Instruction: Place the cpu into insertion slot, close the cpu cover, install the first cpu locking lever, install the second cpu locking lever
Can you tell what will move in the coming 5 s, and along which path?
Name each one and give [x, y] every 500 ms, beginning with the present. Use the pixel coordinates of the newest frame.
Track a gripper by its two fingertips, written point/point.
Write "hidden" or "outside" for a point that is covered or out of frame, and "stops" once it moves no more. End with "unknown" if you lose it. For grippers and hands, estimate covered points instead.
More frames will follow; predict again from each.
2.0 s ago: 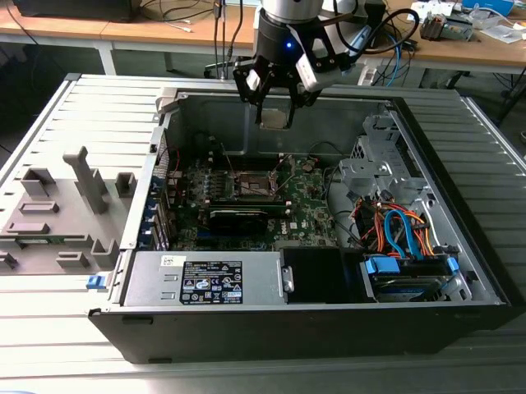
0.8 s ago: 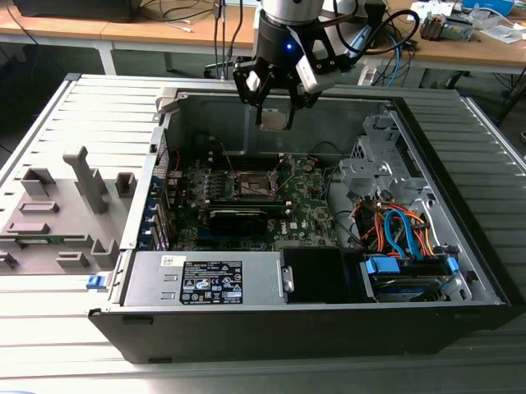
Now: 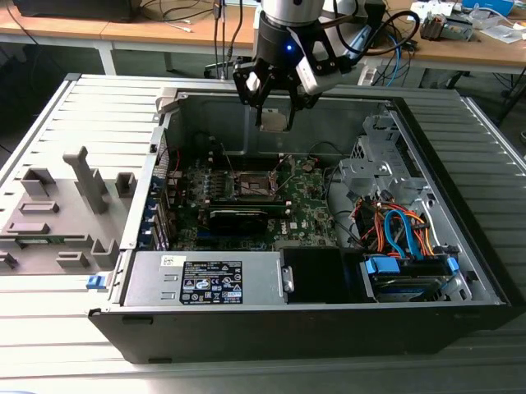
square silver CPU: [274, 122] [274, 123] [274, 124] [274, 124] [274, 125] [274, 125] [274, 126] [274, 127] [274, 129] [274, 131] [274, 133]
gripper: [287, 126]/[260, 125] [287, 127]/[260, 126] [287, 128]/[260, 126] [287, 128]/[260, 127] [287, 129]/[260, 127] [287, 129]/[260, 128] [287, 130]/[260, 129] [287, 131]/[260, 129] [287, 131]/[260, 130] [287, 136]/[260, 134] [287, 137]/[261, 136]

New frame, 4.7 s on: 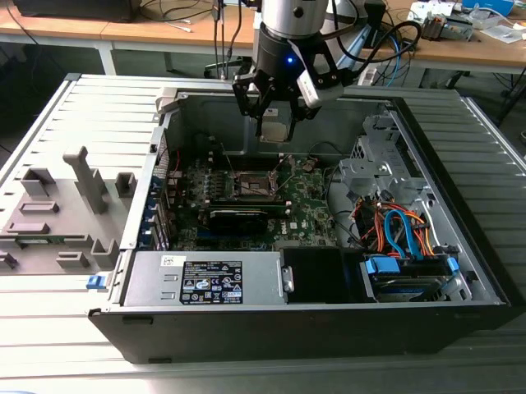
square silver CPU: [274, 132] [274, 134] [274, 135] [274, 137] [275, 138] [275, 139] [275, 141] [275, 142] stops
gripper: [287, 136]/[261, 135] [287, 138]/[261, 137] [287, 140]/[261, 138] [288, 141]/[261, 140] [288, 142]/[261, 141] [288, 143]/[261, 142] [288, 144]/[261, 143] [288, 146]/[261, 144] [288, 147]/[261, 146] stops

